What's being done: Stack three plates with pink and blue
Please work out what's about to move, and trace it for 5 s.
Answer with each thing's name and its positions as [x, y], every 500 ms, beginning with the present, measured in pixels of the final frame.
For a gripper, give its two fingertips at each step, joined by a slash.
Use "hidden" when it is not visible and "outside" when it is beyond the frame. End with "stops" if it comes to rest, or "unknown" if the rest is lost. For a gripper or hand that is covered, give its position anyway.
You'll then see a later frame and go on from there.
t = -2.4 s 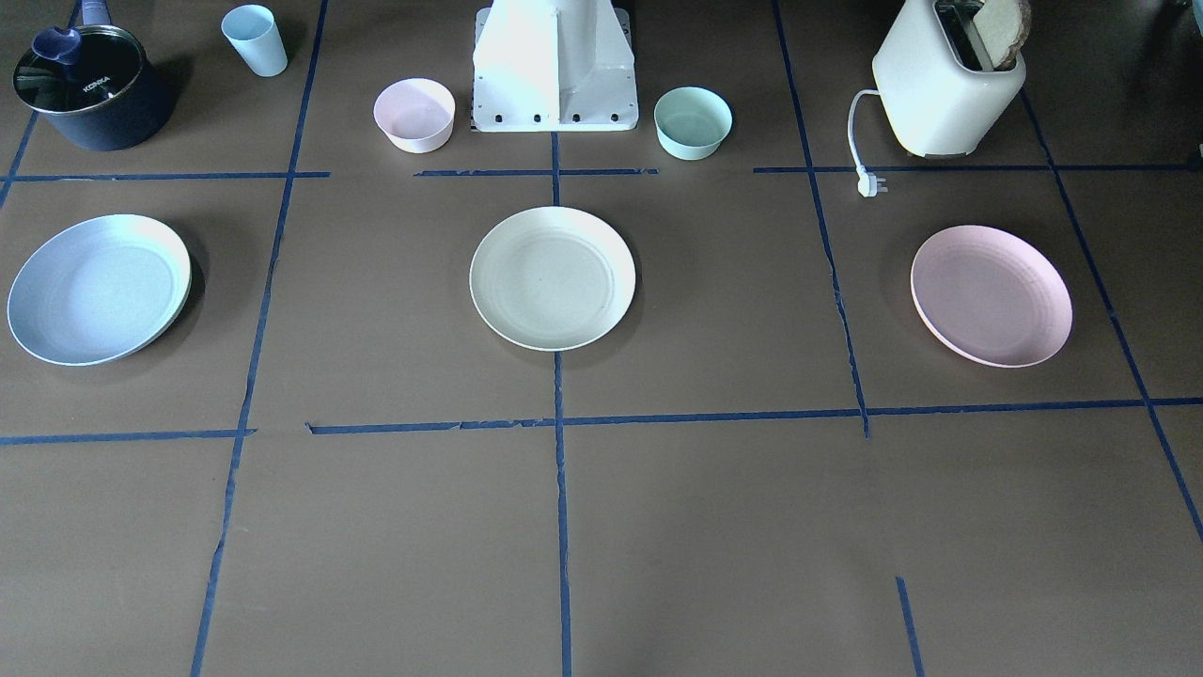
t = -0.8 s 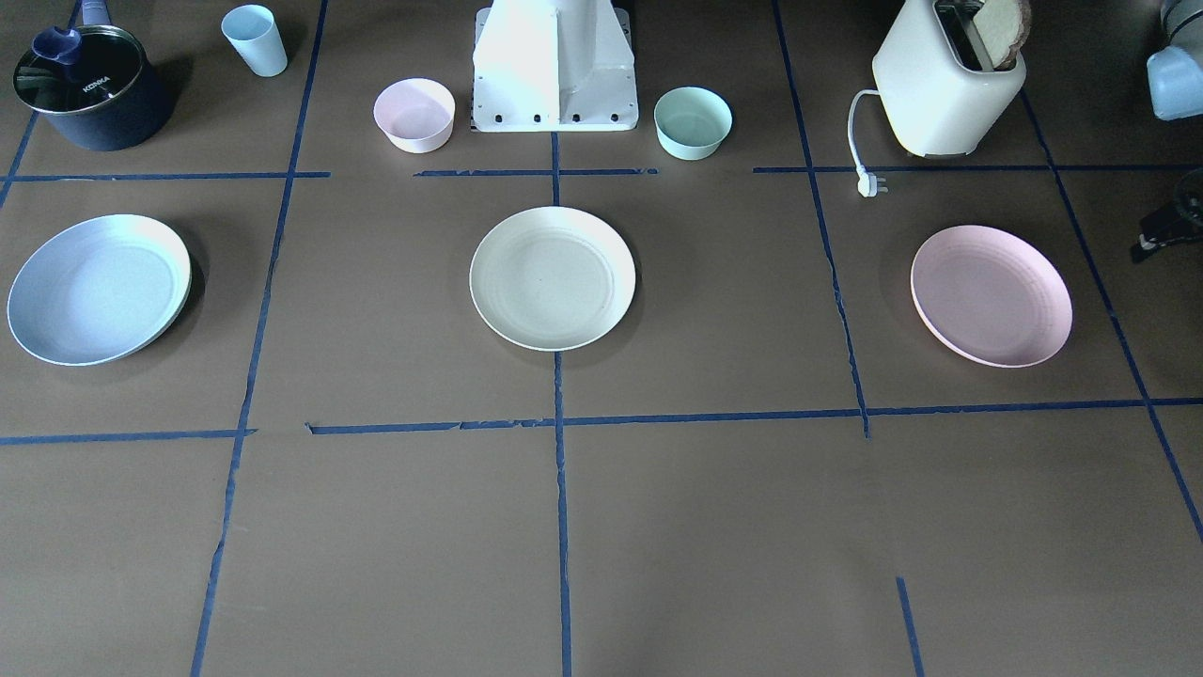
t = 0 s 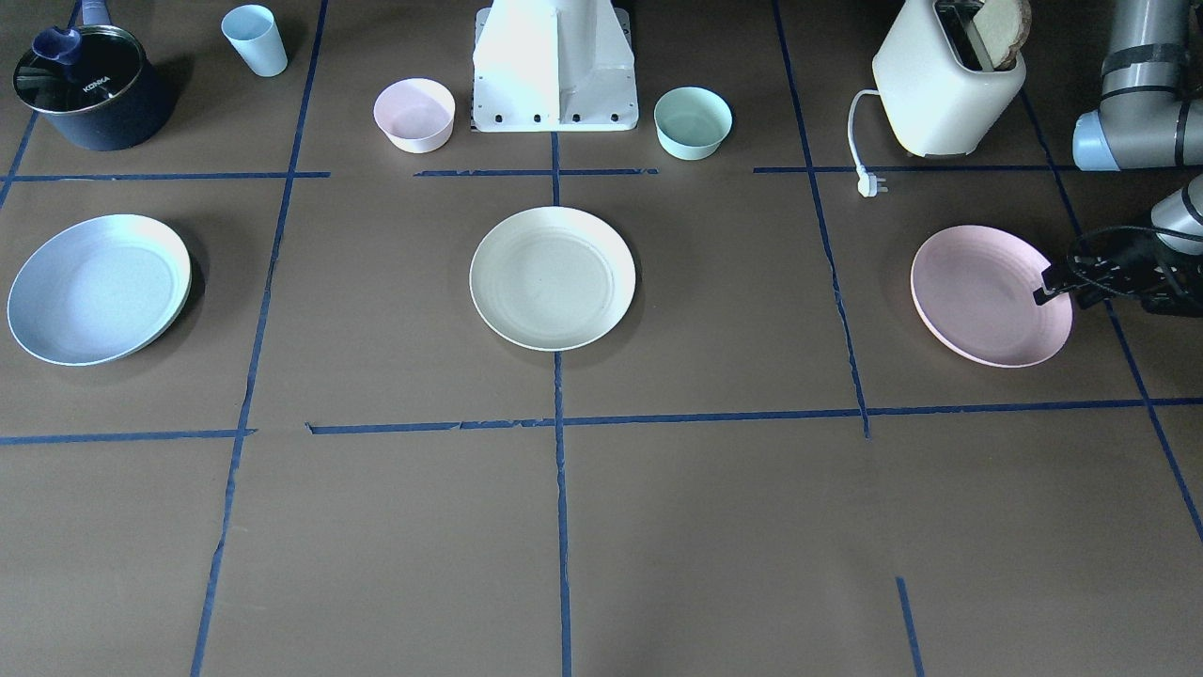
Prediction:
pink plate: [991, 295] [964, 295] [902, 295] [763, 290] [611, 268] [552, 252] [551, 264] stops
robot's left gripper: [1080, 304]/[1032, 300] [1049, 303]/[1043, 302] [996, 296]/[993, 295] [834, 284]/[832, 284] [683, 256]/[680, 256] [629, 243]/[626, 243] [669, 254]/[637, 252] [903, 273]/[833, 259] [1188, 242]/[1114, 224] outside/[1199, 175] outside/[1201, 173]
robot's right gripper: outside outside outside outside outside outside outside outside outside outside [11, 290]/outside

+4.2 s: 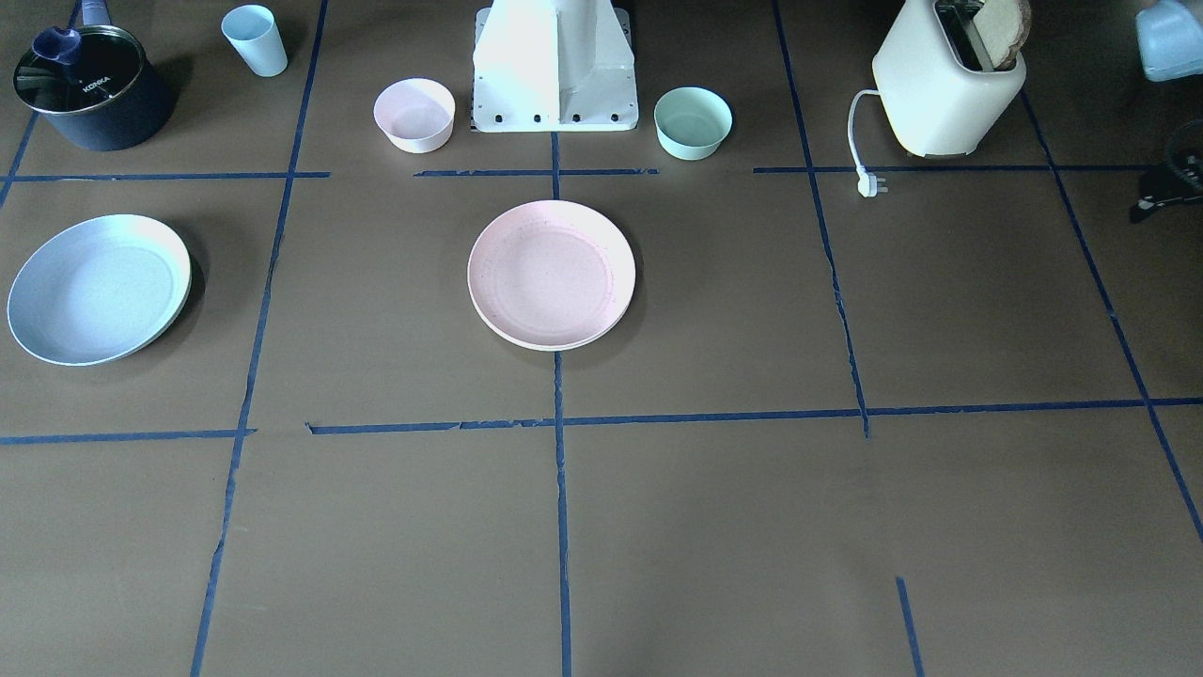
light blue plate: [100, 290] [100, 290] [100, 290] [127, 294] [163, 299] [198, 305] [352, 303] [464, 292] [543, 274] stops
robot's left gripper: outside/[1174, 196] outside/[1201, 173] outside/[1201, 172] outside/[1201, 172] outside/[1201, 172] outside/[1201, 172] outside/[1201, 173] outside/[1201, 173] outside/[1201, 175] outside outside
robot's right gripper: outside outside [33, 291]/outside [53, 295]/[13, 299] [50, 294]/[45, 295] [122, 296]/[119, 296] [308, 298]/[305, 298] [450, 260]/[447, 260] [491, 250]/[470, 249] [422, 287]/[361, 283] [150, 357]/[70, 363]

